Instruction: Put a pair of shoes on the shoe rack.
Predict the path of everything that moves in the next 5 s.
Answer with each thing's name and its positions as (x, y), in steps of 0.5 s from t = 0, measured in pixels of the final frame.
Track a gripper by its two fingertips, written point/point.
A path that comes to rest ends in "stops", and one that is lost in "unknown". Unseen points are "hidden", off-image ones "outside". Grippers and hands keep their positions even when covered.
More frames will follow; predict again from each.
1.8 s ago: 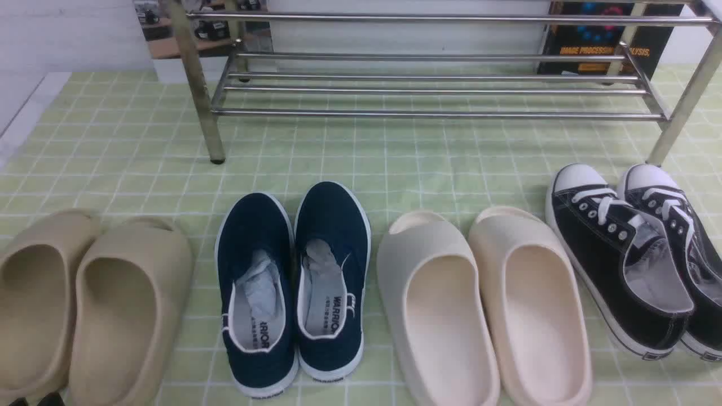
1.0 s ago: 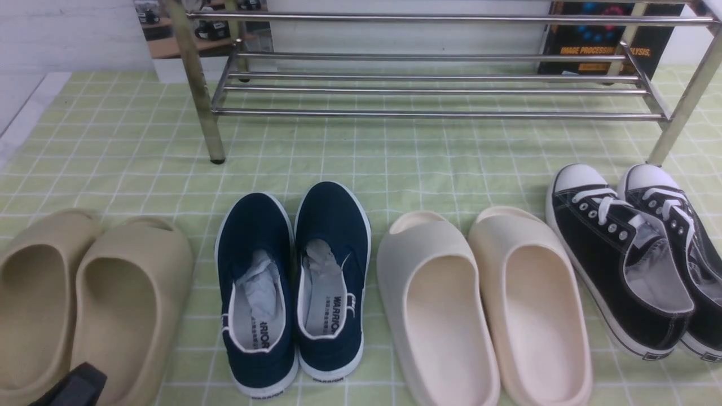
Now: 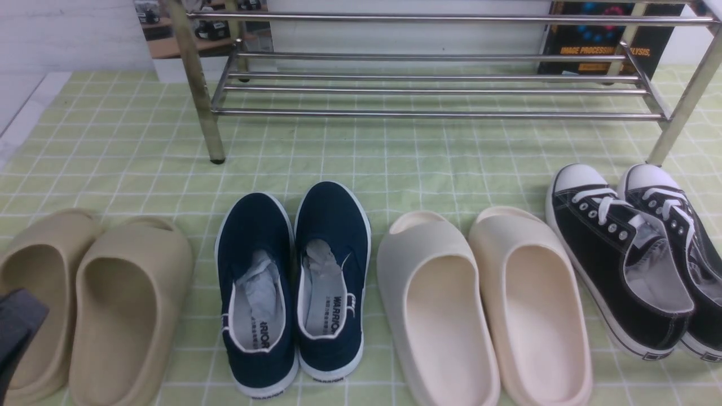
navy slip-on shoe: (257, 294) (255, 295) (253, 295) (252, 295) (277, 215) (302, 134) (314, 90) stops
robot's left gripper: (20, 293)/(20, 293) (19, 267)/(19, 267) (193, 314)/(245, 313) (239, 337)/(246, 336) (257, 193)/(259, 192) (293, 138)/(294, 138) (299, 107)/(301, 107) (298, 88)/(310, 86) outside (202, 111)/(202, 111) (257, 283)/(257, 283)

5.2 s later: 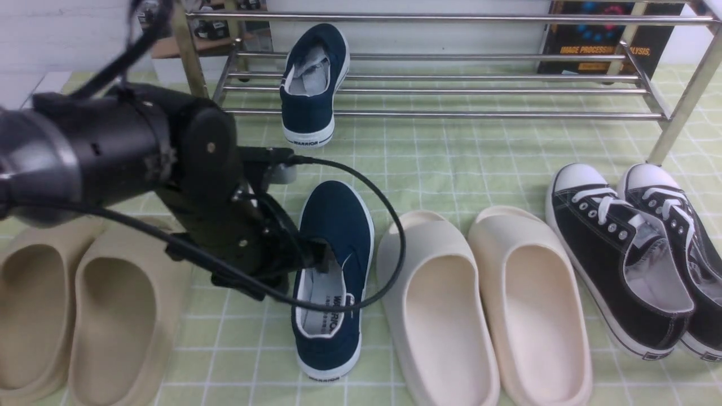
navy slip-on shoe: (333, 280) (345, 226) (357, 171) (371, 129) (380, 103) (379, 101) (378, 99) (378, 98) (378, 94) (379, 91) (380, 88)
robot's left gripper: (280, 290)/(298, 291) (298, 316)/(320, 316) (330, 206)/(331, 206) (381, 152)/(381, 152) (374, 127)/(375, 127) (364, 107)/(375, 103) (320, 24)/(333, 23) (372, 167)/(372, 167) (379, 152)/(379, 152) (363, 107)/(363, 107) outside

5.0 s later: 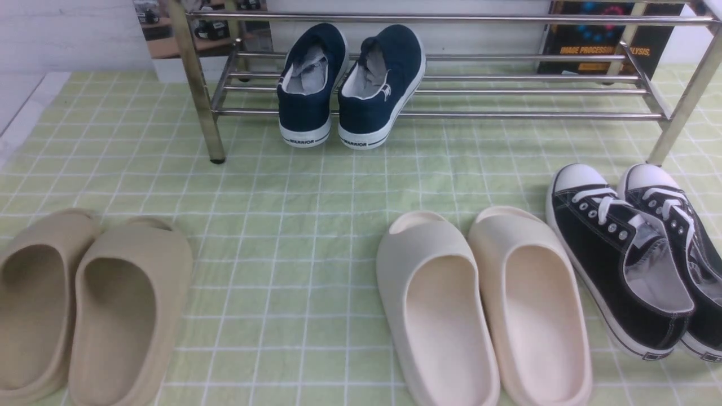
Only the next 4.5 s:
robot's left gripper: outside outside outside outside outside (23, 378)/(23, 378) (47, 403)/(47, 403) stops

